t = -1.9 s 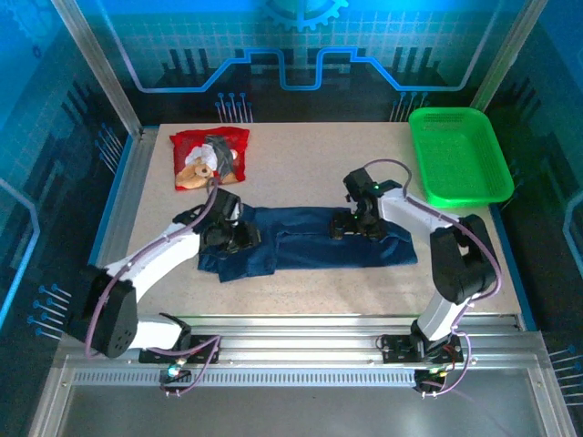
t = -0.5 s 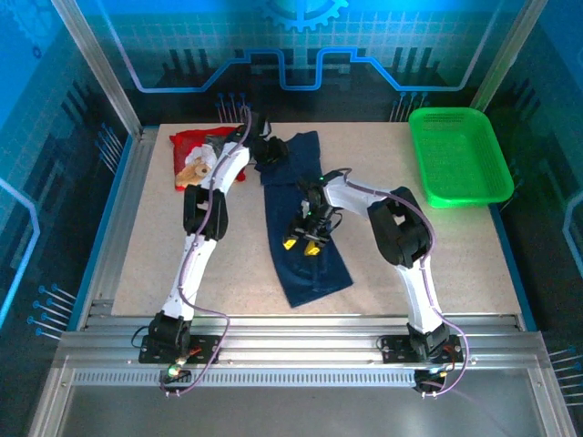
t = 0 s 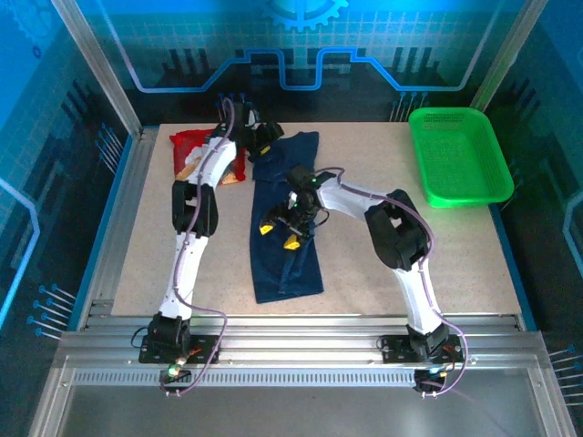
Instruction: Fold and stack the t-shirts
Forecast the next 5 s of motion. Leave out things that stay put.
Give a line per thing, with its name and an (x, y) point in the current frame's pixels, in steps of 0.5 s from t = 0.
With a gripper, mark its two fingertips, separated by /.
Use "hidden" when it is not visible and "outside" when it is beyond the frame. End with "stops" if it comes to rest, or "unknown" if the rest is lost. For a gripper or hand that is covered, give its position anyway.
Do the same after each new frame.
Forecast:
navy blue printed t-shirt: (285, 219) (285, 219) (285, 219) (285, 219) (284, 218) (284, 215) (284, 209) (284, 202) (285, 196) stops
robot's left gripper: (268, 146)/(281, 135) (249, 170)/(265, 159) (249, 287)/(263, 278) (249, 303)/(260, 294) (258, 303)/(265, 298) (262, 288)/(263, 288) (255, 299)/(255, 299) (257, 252)/(258, 252) (257, 205)/(257, 205) (260, 193)/(260, 193) (257, 168)/(268, 158)
robot's right gripper: (264, 233)/(284, 246) (299, 256)/(320, 257) (304, 283)/(324, 282) (305, 286)/(324, 286) (311, 286)/(323, 286) (315, 295)/(315, 295) (319, 304)/(319, 304) (313, 257)/(313, 257) (316, 216)/(316, 216) (314, 200)/(314, 200) (308, 179)/(320, 186)

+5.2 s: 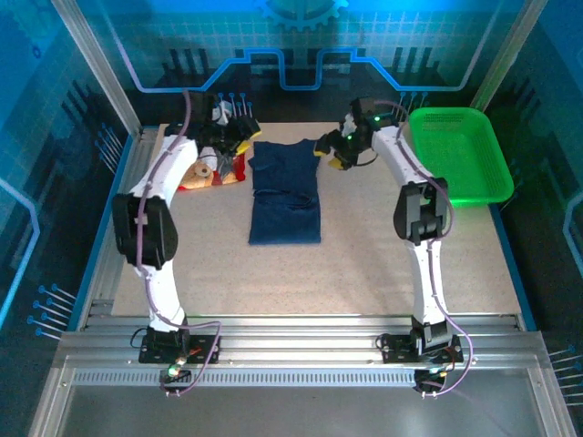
navy blue printed t-shirt: (285, 192) (285, 192) (285, 192) (287, 189) (288, 188) (288, 188) (287, 188) (287, 195) (286, 206) stops
robot's left gripper: (249, 144)/(260, 132) (250, 194)/(256, 188) (267, 206)/(269, 205) (269, 171)/(275, 166) (258, 182)/(264, 177) (273, 205)/(276, 204) (275, 189)/(278, 187) (260, 175)/(267, 169) (244, 220)/(256, 212) (241, 270)/(253, 259) (249, 266)/(259, 255)
robot's right gripper: (315, 155)/(327, 164) (306, 213)/(306, 213) (305, 209)/(305, 209) (303, 173)/(304, 174) (309, 175)/(316, 178) (296, 210)/(298, 211) (295, 231)/(296, 231) (293, 243)/(294, 244) (283, 250)/(297, 253) (319, 256)/(338, 263) (311, 254)/(328, 261)

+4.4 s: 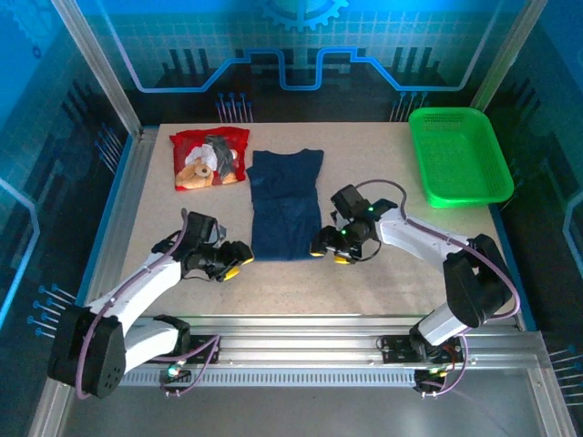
navy blue printed t-shirt: (286, 206) (286, 205) (286, 205) (286, 204) (289, 219) (290, 238) (293, 227) (294, 222) (295, 219) stops
robot's left gripper: (238, 269)/(251, 258) (248, 266)/(258, 255) (251, 266)/(257, 257) (261, 248)/(261, 248) (248, 266)/(248, 266) (241, 286)/(241, 286) (248, 243)/(249, 243) (255, 208)/(255, 208) (257, 196)/(257, 196) (259, 193)/(259, 193) (249, 158)/(265, 136)
robot's right gripper: (315, 253)/(334, 259) (312, 254)/(329, 261) (315, 254)/(324, 259) (315, 250)/(316, 250) (316, 268)/(316, 268) (320, 291)/(320, 291) (323, 246)/(323, 246) (327, 219)/(327, 219) (326, 203)/(326, 203) (324, 196)/(325, 196) (318, 162)/(331, 172)

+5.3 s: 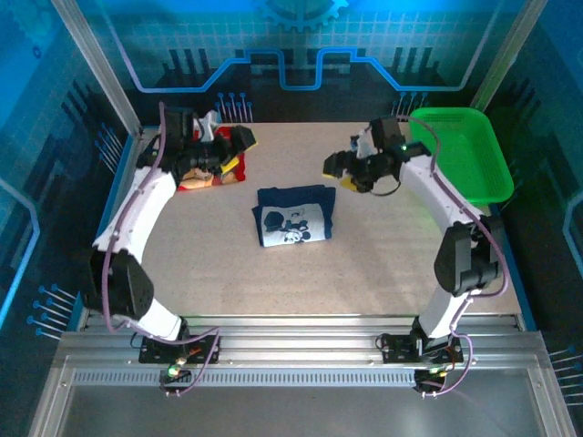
navy blue printed t-shirt: (294, 216) (294, 216) (294, 215) (294, 213) (296, 212) (313, 203) (291, 185) (261, 155) (237, 134) (223, 131) (219, 144)
robot's left gripper: (238, 160)/(257, 143) (236, 232)/(255, 216) (242, 233)/(261, 216) (252, 232)/(271, 216) (258, 228)/(270, 219) (288, 201)/(288, 201) (267, 166)/(268, 165) (251, 138)/(251, 138) (234, 115)/(234, 115) (215, 116)/(216, 116) (200, 138)/(200, 138)
robot's right gripper: (323, 175)/(340, 185) (302, 222)/(325, 226) (297, 213)/(317, 222) (298, 208)/(319, 217) (305, 202)/(326, 209) (308, 200)/(329, 206) (315, 205)/(337, 210) (319, 206)/(341, 212) (319, 209)/(341, 215) (319, 212)/(341, 219) (317, 216)/(339, 224)

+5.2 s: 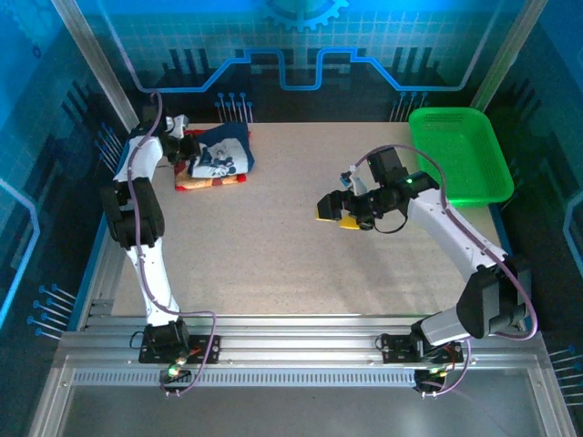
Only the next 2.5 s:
robot's left gripper: (198, 152)/(198, 152) (184, 161)/(186, 160) (154, 153)/(173, 136) (164, 209)/(188, 194) (180, 215)/(208, 209) (185, 205)/(215, 203)
robot's right gripper: (317, 217)/(339, 224) (319, 220)/(341, 227) (328, 214)/(353, 219) (388, 234)/(420, 238) (392, 214)/(423, 217) (383, 207)/(414, 205)

